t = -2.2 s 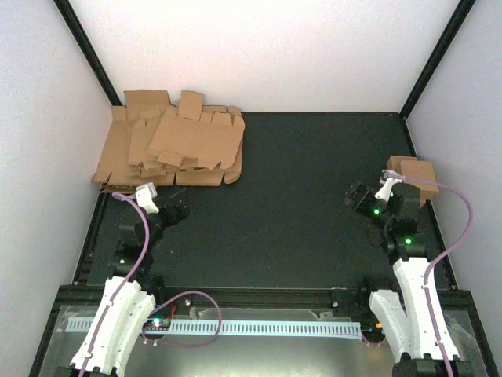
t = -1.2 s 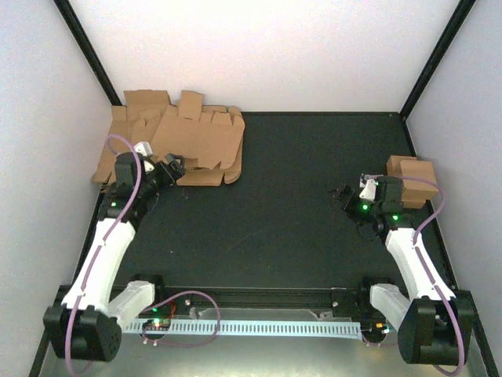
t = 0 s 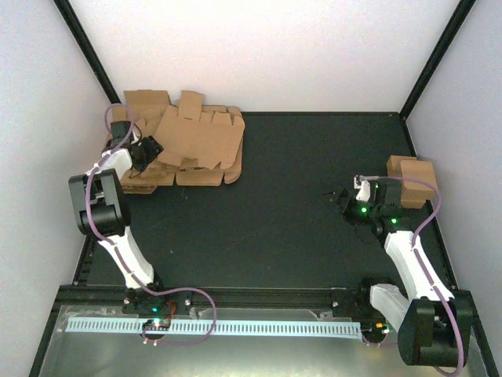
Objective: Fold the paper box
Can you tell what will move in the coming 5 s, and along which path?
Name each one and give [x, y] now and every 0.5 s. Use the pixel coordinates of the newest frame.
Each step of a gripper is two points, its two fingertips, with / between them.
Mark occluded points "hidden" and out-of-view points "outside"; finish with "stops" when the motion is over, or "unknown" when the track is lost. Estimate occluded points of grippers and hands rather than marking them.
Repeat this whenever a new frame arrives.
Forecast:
flat brown cardboard box blank: [196, 137] [196, 137] [206, 143] [215, 150] [225, 157] [235, 178] [236, 179] [237, 179] [240, 178] [258, 179] [266, 181]
robot's left gripper: [149, 161]/[161, 147] [151, 156]/[158, 148] [153, 150]/[154, 150] [151, 129]/[151, 129] [182, 160]/[183, 158] [171, 202]/[187, 188] [177, 205]/[198, 194] [193, 190]/[204, 185] [210, 185]/[210, 185] [220, 192]/[220, 192] [226, 194]/[226, 195]
robot's right gripper: [319, 195]/[334, 207] [319, 195]/[334, 207] [319, 197]/[334, 209] [320, 194]/[335, 205] [317, 194]/[332, 204] [299, 201]/[315, 207] [281, 204]/[299, 208] [281, 210]/[300, 213] [265, 222]/[283, 222] [247, 222]/[262, 212] [236, 228]/[248, 213]

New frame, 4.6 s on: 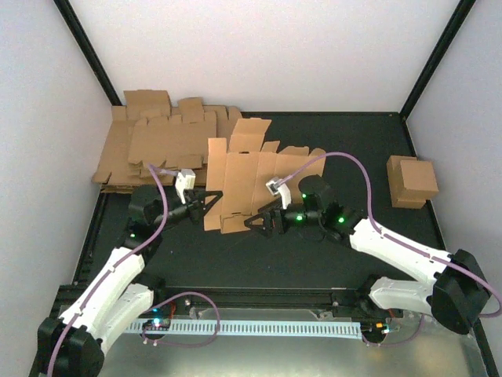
flat brown cardboard box blank: [262, 180] [267, 181] [268, 181] [277, 196] [286, 216] [279, 220] [277, 222] [275, 225] stops
robot's left gripper: [221, 193]/[222, 193] [226, 194]/[226, 194] [228, 191]/[228, 192] [238, 202]/[238, 203] [253, 216]/[254, 217] [244, 223]/[248, 223] [213, 212]/[232, 210] [245, 220]/[249, 220] [238, 225]/[242, 225] [220, 217]/[232, 217] [220, 208]/[233, 207]
robot's right gripper: [245, 223]/[259, 212] [235, 232]/[247, 217] [244, 248]/[255, 233] [256, 242]/[270, 227] [277, 229]/[300, 220] [275, 232]/[299, 228] [281, 233]/[303, 230] [271, 242]/[271, 242] stops

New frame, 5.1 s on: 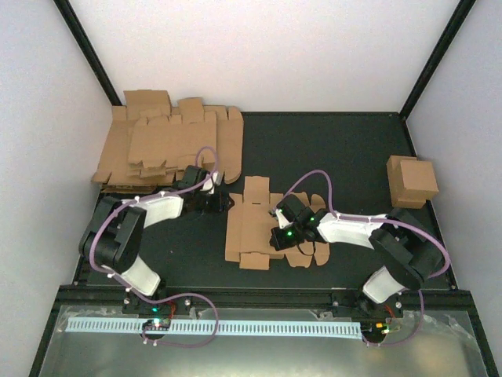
flat brown cardboard box blank: [275, 226] [276, 226] [278, 226] [277, 226] [277, 228] [283, 217] [286, 215] [287, 217] stops
robot's left gripper: [221, 205]/[234, 204] [236, 200]/[242, 199] [237, 203]/[244, 203] [232, 220]/[240, 218] [237, 222]/[238, 222] [243, 208]/[243, 208] [245, 208]/[245, 208] [245, 210]/[246, 210] stops
robot's right gripper: [271, 243]/[271, 243] [271, 243]/[272, 243] [270, 240]/[270, 240] [269, 238]/[269, 238] [269, 237]/[269, 237] [263, 193]/[263, 193] [254, 155]/[254, 155] [258, 172]/[259, 172] [259, 195]/[259, 195] [254, 191]/[254, 191] [275, 191]/[275, 191]

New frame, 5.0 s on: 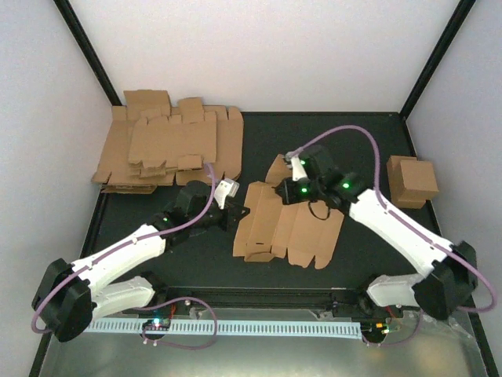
flat brown cardboard box blank: [288, 219] [288, 219] [286, 221] [286, 221] [286, 221] [286, 221] [289, 226] [291, 230] [292, 226] stops
robot's right gripper: [278, 190]/[278, 190] [305, 182]/[305, 182] [303, 177]/[303, 177] [298, 183]/[298, 183] [297, 198]/[297, 198] [293, 206]/[293, 206] [291, 204]/[291, 204] [265, 252]/[265, 252] [251, 268]/[251, 267] [250, 257]/[250, 257] [254, 246]/[255, 246]

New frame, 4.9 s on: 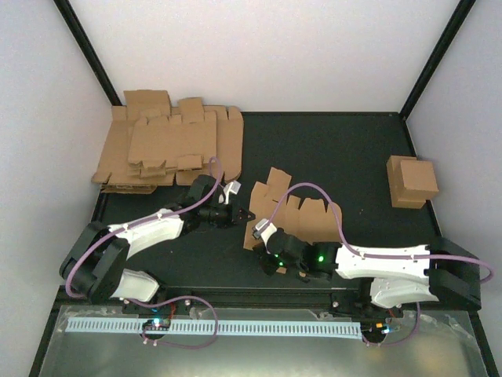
flat brown cardboard box blank: [292, 224] [290, 232] [290, 232] [285, 226] [284, 228] [284, 230] [281, 229] [279, 227] [276, 227] [274, 229] [272, 232]
robot's left gripper: [254, 218]/[254, 218] [253, 221]/[253, 221] [253, 221]/[253, 221] [246, 218]/[246, 217] [246, 219]/[246, 219] [246, 221]/[246, 220] [246, 220]/[246, 220] [245, 217]/[246, 217] [242, 211]/[243, 212] [242, 214]/[244, 215] [246, 203]/[248, 204]
robot's right gripper: [255, 248]/[255, 248] [249, 246]/[249, 246] [259, 244]/[259, 244] [279, 267]/[279, 267] [285, 273]/[285, 273] [287, 260]/[287, 260] [286, 256]/[286, 256] [286, 251]/[286, 251] [296, 221]/[303, 220] [292, 210]/[312, 205] [301, 202]/[321, 199]

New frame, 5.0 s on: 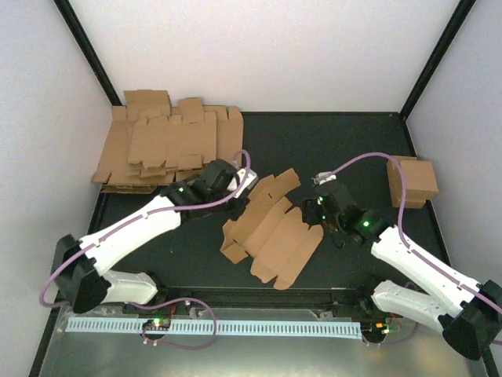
flat brown cardboard box blank: [272, 232] [262, 234] [256, 235] [255, 235] [254, 235] [255, 235] [259, 237] [257, 237] [256, 233] [253, 229] [248, 225]
robot's left gripper: [247, 201]/[249, 202] [241, 199]/[247, 205] [206, 202]/[226, 206] [208, 206]/[227, 207] [213, 209]/[228, 209] [219, 207]/[225, 207] [224, 211]/[230, 210] [225, 217]/[230, 217] [225, 215]/[225, 215] [225, 207]/[226, 207] [225, 201]/[225, 201]
robot's right gripper: [301, 203]/[321, 200] [291, 213]/[304, 212] [281, 223]/[291, 222] [291, 251]/[292, 251] [292, 253]/[292, 253] [292, 252]/[292, 252] [292, 252]/[292, 252] [290, 250]/[290, 250] [287, 225]/[287, 225] [280, 197]/[280, 197] [294, 164]/[294, 164]

